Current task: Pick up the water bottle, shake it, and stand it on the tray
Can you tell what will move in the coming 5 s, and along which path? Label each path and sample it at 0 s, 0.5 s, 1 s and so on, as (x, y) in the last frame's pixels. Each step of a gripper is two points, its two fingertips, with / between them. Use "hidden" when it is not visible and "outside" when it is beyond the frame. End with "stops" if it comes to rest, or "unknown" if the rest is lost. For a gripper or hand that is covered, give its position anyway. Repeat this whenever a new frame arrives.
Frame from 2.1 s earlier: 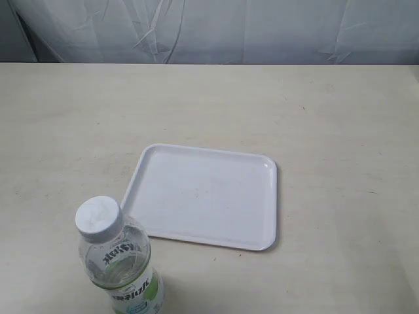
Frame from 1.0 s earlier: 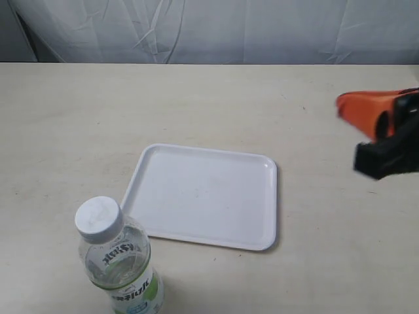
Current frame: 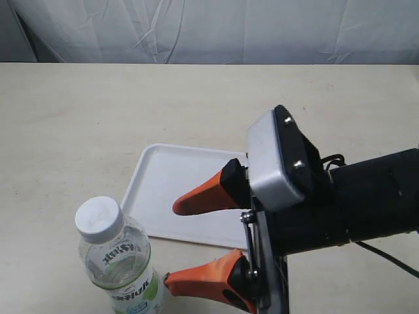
clear water bottle with white cap: (120, 260) (120, 260) (117, 261) (114, 263) (114, 261) (112, 261) (110, 255) (110, 251) (109, 252) (108, 256) (108, 258)
robot's right gripper: (170, 287)/(181, 209) (153, 290)/(168, 218) (134, 256)/(151, 186) (113, 301)/(127, 224) (104, 290)/(122, 219) (100, 295)/(117, 223) (117, 271)/(138, 207) (116, 269)/(142, 207) (113, 266)/(145, 209) (107, 274)/(147, 206) (106, 288)/(145, 212)

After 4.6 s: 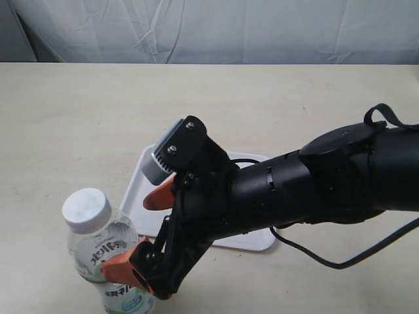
clear water bottle with white cap: (108, 256) (108, 258) (109, 260) (109, 261) (109, 261) (106, 261) (95, 257) (131, 150) (163, 49) (179, 54) (170, 96)
robot's right gripper: (106, 275)/(148, 205) (106, 288)/(145, 212) (114, 286)/(150, 210) (109, 305)/(133, 215) outside/(112, 234) outside/(107, 241) outside/(101, 264) (96, 285)/(117, 237) (164, 132)/(199, 104) (165, 106)/(205, 77) (164, 45)/(214, 14)

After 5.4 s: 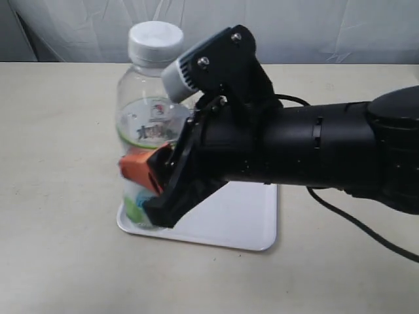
clear water bottle with white cap: (151, 127) (273, 73) (248, 82) (241, 95) (210, 102) (213, 90) (217, 98) (221, 126) (215, 142) (216, 154) (212, 159)
robot's right gripper: (124, 167)/(163, 129) (179, 118)/(220, 91) (172, 124)/(212, 98) (208, 127)/(248, 106) (216, 113)/(257, 90) (195, 123)/(234, 96) (183, 84)/(228, 65) (191, 144)/(228, 124) (189, 154)/(225, 134) (192, 170)/(227, 151) (188, 177)/(222, 158)

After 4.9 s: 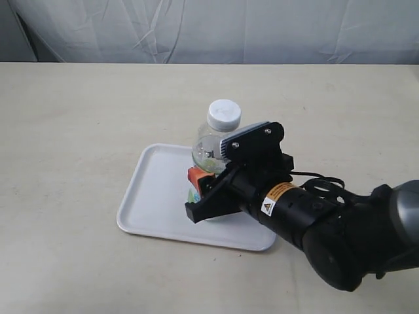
clear water bottle with white cap: (213, 158) (206, 160) stops
robot's right gripper: (190, 177)/(224, 159) (182, 176)/(216, 158) (184, 178)/(220, 159) (186, 185)/(223, 167) (187, 189)/(224, 171) (177, 206)/(229, 175) (167, 177)/(223, 144) (174, 91)/(247, 59) (253, 49)/(334, 18) (263, 110)/(327, 70) (309, 60)/(312, 59)

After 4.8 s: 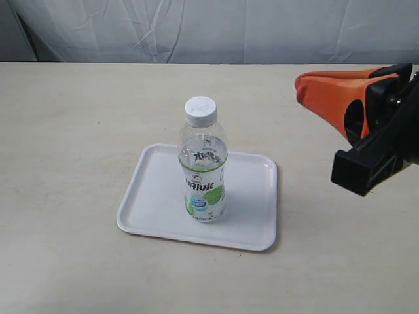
robot's right gripper: (300, 86)/(303, 84) (338, 0)/(338, 0) outside outside outside outside outside stops

